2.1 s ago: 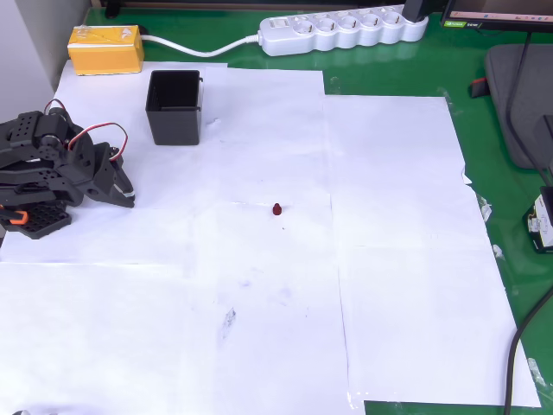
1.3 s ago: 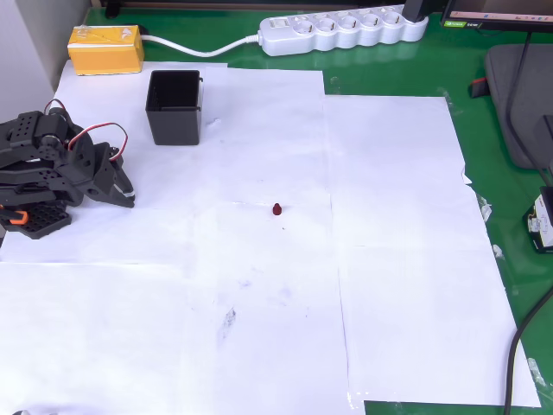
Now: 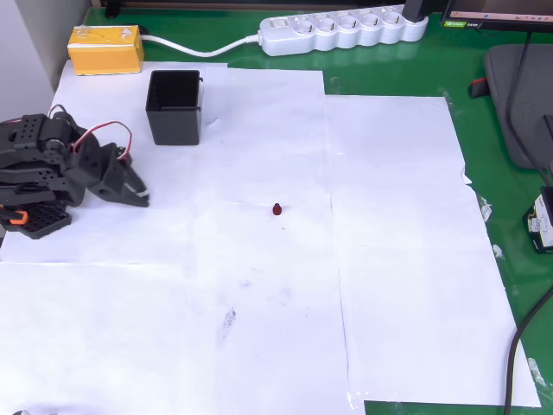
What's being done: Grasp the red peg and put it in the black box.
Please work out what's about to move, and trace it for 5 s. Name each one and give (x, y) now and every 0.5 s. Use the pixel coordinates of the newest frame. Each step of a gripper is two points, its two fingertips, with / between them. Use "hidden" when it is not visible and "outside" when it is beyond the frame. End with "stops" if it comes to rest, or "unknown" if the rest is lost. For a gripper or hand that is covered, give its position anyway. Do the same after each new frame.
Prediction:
black robot gripper: (148, 205)/(148, 198) (176, 210)/(176, 203) (188, 214)/(188, 207) (194, 216)/(194, 209) (200, 215)/(200, 209) (206, 214)/(206, 207) (214, 215)/(213, 208) (227, 218)/(227, 211) (231, 214)/(230, 207) (234, 211)/(233, 205) (236, 213)/(236, 198)

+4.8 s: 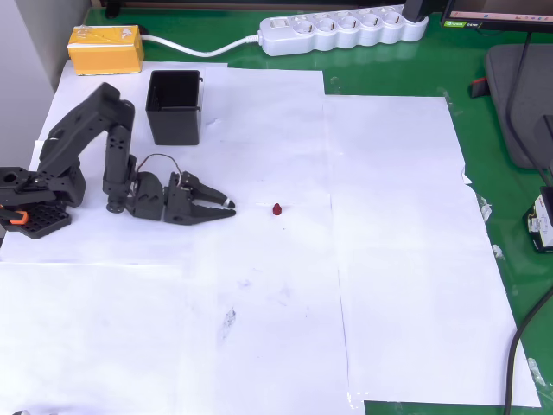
red peg: (276, 209) (276, 209) (276, 209) (276, 209) (276, 209) (276, 209) (276, 209) (276, 209) (276, 210) (277, 207) (280, 195)
black robot gripper: (235, 213)/(234, 207) (237, 213)/(238, 185) (247, 215)/(238, 165) (255, 219)/(246, 167) (263, 222)/(254, 168) (273, 223)/(263, 169) (280, 219)/(268, 167) (280, 217)/(272, 171) (280, 217)/(278, 200) (280, 214)/(280, 204) (283, 203)/(282, 191)

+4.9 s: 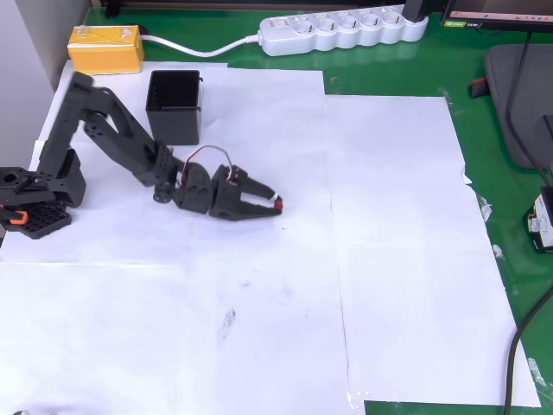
red peg: (278, 204) (286, 157) (245, 108) (193, 80) (180, 90) (172, 96) hidden hidden hidden hidden hidden
black robot gripper: (281, 212)/(281, 201) (289, 166)/(288, 154) (244, 116)/(247, 104) (189, 89)/(195, 77) (175, 92)/(181, 82) (167, 103)/(172, 94) (168, 125)/(172, 118) (168, 148)/(171, 142) (161, 182)/(162, 175) (147, 207)/(148, 200) (137, 209)/(138, 202)

